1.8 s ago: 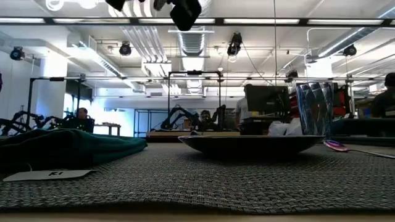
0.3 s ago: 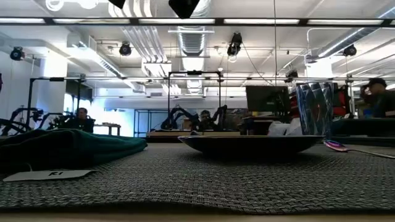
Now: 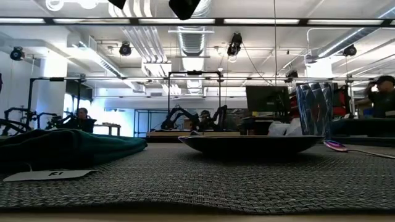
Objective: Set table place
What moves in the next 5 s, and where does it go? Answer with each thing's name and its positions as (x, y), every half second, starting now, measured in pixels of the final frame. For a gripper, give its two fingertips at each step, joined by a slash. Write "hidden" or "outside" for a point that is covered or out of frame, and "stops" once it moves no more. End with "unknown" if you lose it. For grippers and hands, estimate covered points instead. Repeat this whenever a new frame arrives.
iridescent table knife: hidden hidden hidden (244, 7) (295, 47) (346, 108) (357, 120) (369, 133) (378, 143) (376, 146) (375, 151)
gray woven placemat: (207, 176) (207, 176) (207, 176) (207, 176) (207, 176) (207, 176) (221, 178) (235, 181) (247, 183) stops
dark plate: (252, 146) (252, 146) (252, 146) (252, 146) (252, 146) (252, 146) (267, 147) (282, 147) (294, 147) stops
folded teal napkin with tag: (67, 150) (67, 150) (67, 150) (67, 150) (67, 150) (67, 150) (80, 158) (93, 166) (104, 173) stops
iridescent spoon: (357, 150) (357, 150) (357, 150) (357, 150) (357, 150) (357, 150) (364, 150) (371, 149) (376, 149) stops
left gripper: outside outside outside (180, 7)/(175, 9) (151, 54)/(147, 56) (151, 101)/(146, 103) (155, 112)/(150, 114) (159, 123)/(155, 125) (162, 132)/(158, 133) stops
right gripper: outside outside outside outside (268, 10)/(273, 11) (314, 67)/(320, 69) (318, 92)/(324, 94) (323, 117)/(329, 118) (327, 137)/(332, 138) (328, 141)/(333, 142) (325, 142)/(332, 143)

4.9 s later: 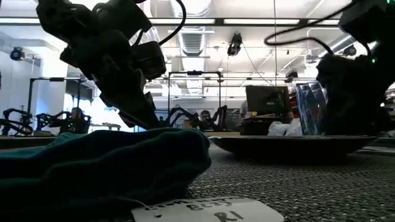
iridescent table knife: (375, 151) (374, 152) (373, 152) (371, 153) (370, 153) (369, 153) (367, 154) stops
gray woven placemat: (244, 183) (244, 183) (242, 183) (237, 183) (231, 183) (226, 183) (222, 183) stops
dark plate: (293, 147) (293, 147) (291, 147) (287, 147) (282, 147) (276, 147) (271, 147) (266, 147) stops
folded teal napkin with tag: (101, 173) (101, 173) (96, 172) (82, 169) (74, 166) (68, 164) (65, 162) stops
iridescent spoon: (374, 149) (374, 149) (373, 149) (370, 150) (367, 150) (365, 150) (362, 150) stops
right gripper: (325, 142)/(332, 143) outside outside outside outside outside outside outside (357, 149)/(349, 145) (357, 151)/(350, 148) (351, 141)/(345, 139)

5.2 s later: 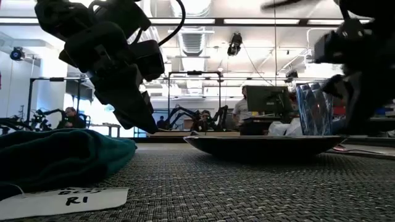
iridescent table knife: (364, 154) (364, 154) (364, 154) (364, 154) (364, 154) (364, 155) (360, 158) (356, 160) (355, 161) stops
gray woven placemat: (219, 183) (219, 183) (219, 183) (219, 183) (219, 183) (216, 183) (207, 184) (201, 185) stops
dark plate: (266, 147) (266, 147) (266, 147) (266, 147) (266, 147) (263, 148) (249, 148) (236, 148) (233, 149) stops
folded teal napkin with tag: (63, 160) (63, 160) (63, 160) (63, 160) (63, 160) (62, 157) (57, 154) (54, 153) stops
right gripper: (347, 134)/(341, 132) outside outside outside outside outside outside outside (369, 140)/(362, 138) (344, 153)/(337, 151) (331, 154)/(325, 152)

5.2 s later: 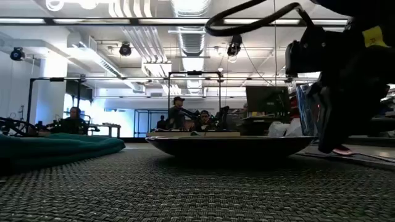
right gripper: (326, 154)/(320, 151) (373, 162)/(365, 159) (363, 160)/(355, 158) (334, 160)/(327, 157) (330, 154)/(324, 152) (325, 152)/(320, 150) (317, 155)/(312, 152) (315, 153)/(310, 151) (324, 146)/(319, 143) (333, 138)/(328, 136) outside

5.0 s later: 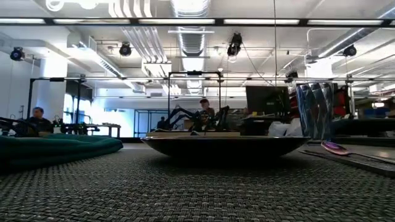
iridescent table knife: (352, 162) (338, 161) (343, 162) stops
dark plate: (226, 149) (213, 149) (213, 149) (207, 149) stops
folded teal napkin with tag: (52, 152) (47, 152) stops
iridescent spoon: (354, 153) (341, 153) (346, 154) stops
clear faceted drinking glass: (315, 112) (315, 112) (315, 112) (315, 112) (315, 112) (315, 112) (309, 109) (292, 105) (289, 107) stops
right gripper: outside outside outside (377, 35)/(373, 33) (322, 57)/(315, 55) (311, 84)/(306, 83) (306, 90)/(303, 88) (295, 83)/(293, 81) (294, 56)/(291, 54) (293, 29)/(289, 27) outside

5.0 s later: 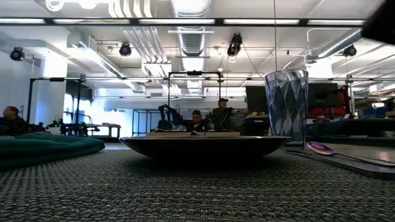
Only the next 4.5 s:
left gripper: outside outside outside outside outside outside (96, 25)/(94, 30) (97, 35)/(95, 40) (98, 45)/(96, 50) (99, 51)/(96, 55)
right gripper: outside outside outside outside outside outside (303, 20)/(305, 24) (307, 32)/(310, 36) (312, 43)/(314, 48) (315, 51)/(317, 55)

